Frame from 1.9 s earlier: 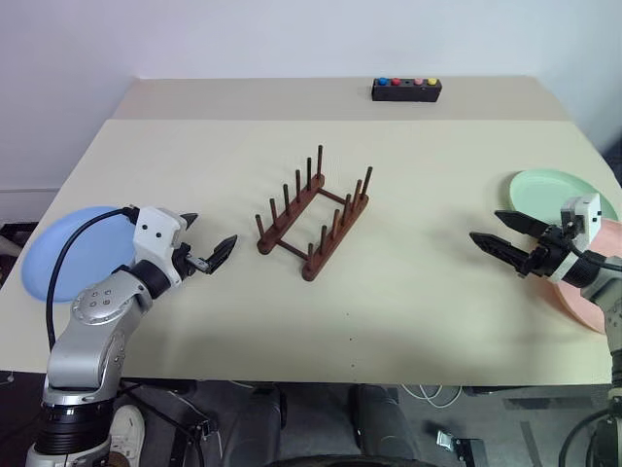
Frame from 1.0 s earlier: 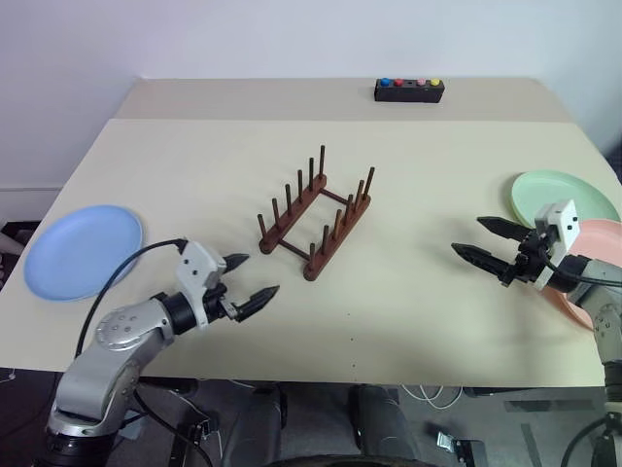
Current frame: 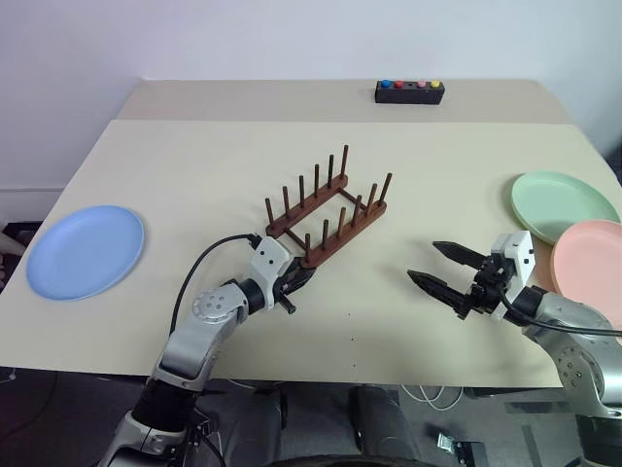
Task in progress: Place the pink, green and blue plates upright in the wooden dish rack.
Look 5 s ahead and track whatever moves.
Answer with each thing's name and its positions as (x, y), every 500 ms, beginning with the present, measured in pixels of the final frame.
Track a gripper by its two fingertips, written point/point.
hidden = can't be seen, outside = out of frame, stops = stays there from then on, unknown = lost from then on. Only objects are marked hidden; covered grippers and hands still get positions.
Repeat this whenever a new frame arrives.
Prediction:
wooden dish rack: (328, 211) (341, 212) (387, 223) (397, 226) (397, 226) (396, 225) (391, 211) (388, 201) stops
left gripper: (307, 261)/(316, 269) (308, 252)/(316, 266) (336, 252)/(343, 267) (340, 263)/(344, 275) (339, 283)/(340, 287) (349, 269)/(350, 272) (342, 248)/(344, 250) (336, 236)/(338, 239) (341, 243)/(343, 245) (362, 268)/(363, 270) (369, 274)/(369, 277)
right gripper: (432, 242)/(407, 271) (434, 262)/(410, 291) (451, 275)/(421, 303) (452, 279)/(430, 298) (444, 278)/(439, 285) (442, 269)/(440, 272) (438, 250)/(436, 253) (434, 239)/(432, 242) (470, 234)/(456, 242) (561, 229)/(517, 251) (560, 247)/(531, 264)

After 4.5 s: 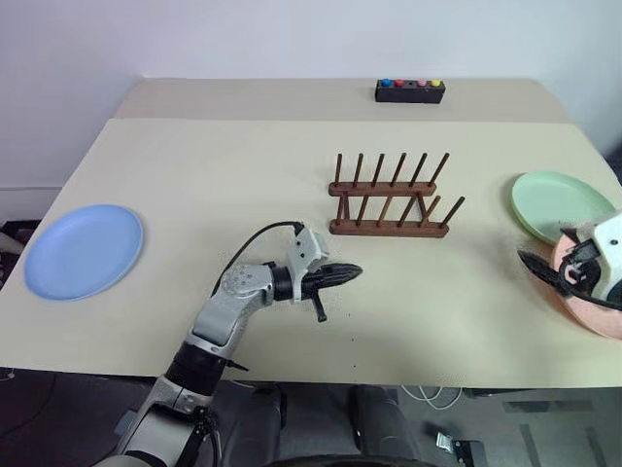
pink plate: (606, 277) (604, 275) (601, 273) (575, 217) (522, 95) (500, 81) (480, 102) (467, 120) (462, 139) (457, 157) (455, 165)
left gripper: (362, 268)/(363, 270) (369, 274)/(369, 277) (376, 281)/(376, 284) (377, 280)/(378, 283) (371, 272)/(371, 275) (360, 267)/(361, 270) (352, 265)/(353, 268) (348, 263)/(349, 266) (346, 258)/(347, 261) (344, 254)/(345, 257) (342, 253)/(344, 255)
right gripper: (561, 229)/(517, 251) (560, 247)/(531, 264) (558, 266)/(545, 276) (541, 231)/(536, 236) (505, 124)/(499, 128) (497, 104)/(492, 107) (491, 117)/(486, 119) (489, 127)/(484, 129) (491, 132)/(485, 135) (492, 136)/(486, 141) (528, 127)/(517, 134)

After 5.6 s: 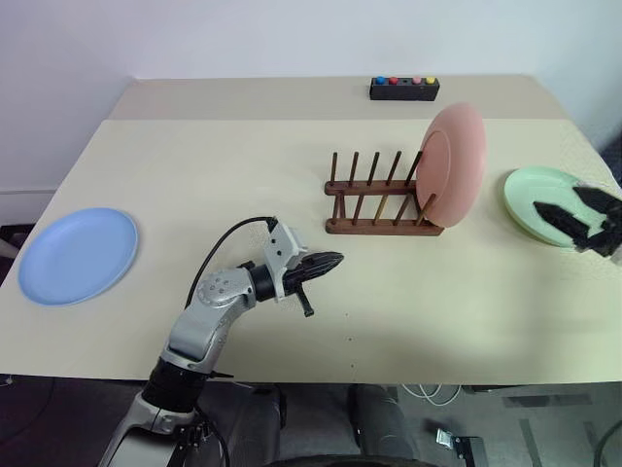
green plate: (563, 209) (563, 209) (571, 211) (576, 73) (446, 46) (427, 107) (421, 130) (410, 151) (405, 162) stops
left gripper: (343, 255)/(344, 258) (344, 252)/(345, 255) (341, 253)/(342, 256) (341, 253)/(343, 256) (338, 252)/(340, 255) (333, 248)/(334, 251) (332, 249)/(334, 252) (332, 249)/(334, 252) (332, 249)/(333, 252) (228, 232)/(241, 230) (0, 212)/(38, 198)
right gripper: (572, 187)/(534, 202) (540, 214)/(502, 233) (527, 221)/(522, 225) (546, 97)/(540, 101) (463, 45)/(457, 50) (452, 97)/(447, 99) (443, 110)/(439, 112) (440, 109)/(435, 111) (447, 85)/(441, 88) (406, 99)/(385, 135) (328, 162)/(314, 220)

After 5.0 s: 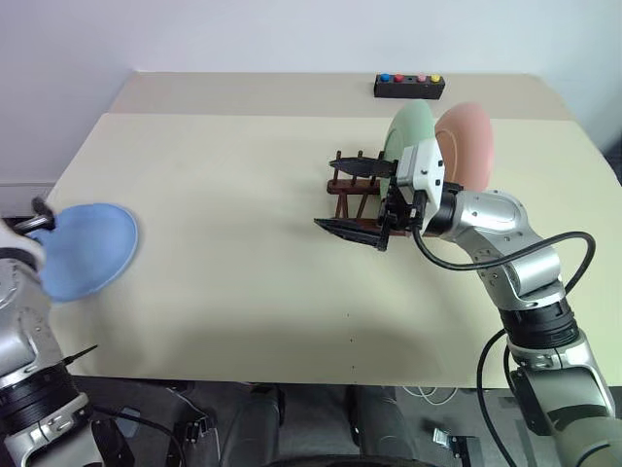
blue plate: (81, 254) (76, 252) (85, 239) (191, 140) (281, 81) (293, 82) (304, 83) (318, 68) (339, 67) (348, 110) (352, 124)
left gripper: (0, 212)/(38, 198) (0, 270)/(37, 274) (27, 264)/(33, 267) (124, 134)/(130, 135) (197, 49)/(208, 47) (167, 34)/(203, 29) (137, 20)/(197, 11) (72, 36)/(150, 38) (184, 163)/(234, 178) (244, 197)/(282, 221) (253, 205)/(290, 229)
right gripper: (328, 162)/(314, 220) (323, 165)/(308, 222) (327, 165)/(311, 221) (324, 142)/(307, 203) (316, 131)/(301, 188) (311, 142)/(302, 181) (306, 154)/(303, 173) (309, 133)/(304, 139) (343, 88)/(324, 93) (360, 114)/(343, 114) (365, 112)/(346, 112)

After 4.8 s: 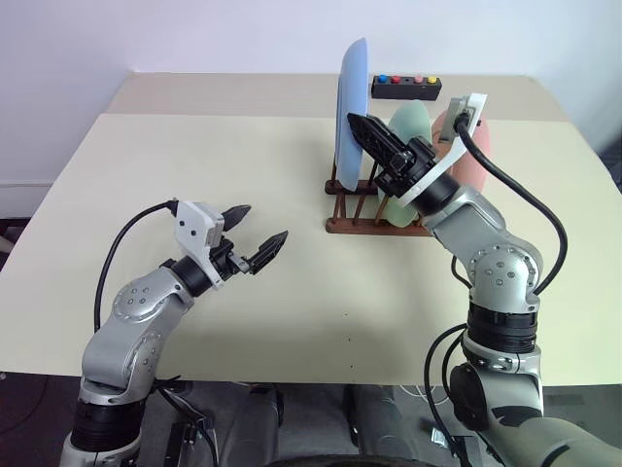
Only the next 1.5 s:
blue plate: (352, 115) (353, 138) (354, 152) (355, 161)
right gripper: (364, 115)/(348, 114) (367, 108)/(342, 110) (370, 93)/(341, 101) (375, 72)/(343, 88)

